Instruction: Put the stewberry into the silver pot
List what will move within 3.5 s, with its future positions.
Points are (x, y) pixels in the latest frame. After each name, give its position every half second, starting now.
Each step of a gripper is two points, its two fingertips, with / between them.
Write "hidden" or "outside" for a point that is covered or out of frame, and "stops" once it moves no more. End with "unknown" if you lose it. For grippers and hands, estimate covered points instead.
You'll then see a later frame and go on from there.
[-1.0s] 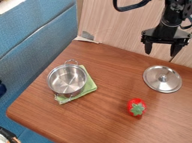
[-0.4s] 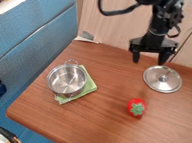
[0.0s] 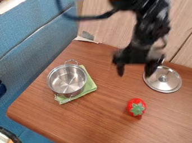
red toy strawberry: (136, 107) (137, 108) (137, 107) (131, 101) (104, 74) (73, 71) (69, 81) (68, 82)
black robot gripper: (121, 76)/(147, 77) (119, 101)/(146, 104) (125, 111)/(149, 116) (119, 106)/(141, 110) (94, 82)/(116, 80) (65, 80)/(85, 75) (60, 89)/(80, 84) (58, 89)/(79, 84)

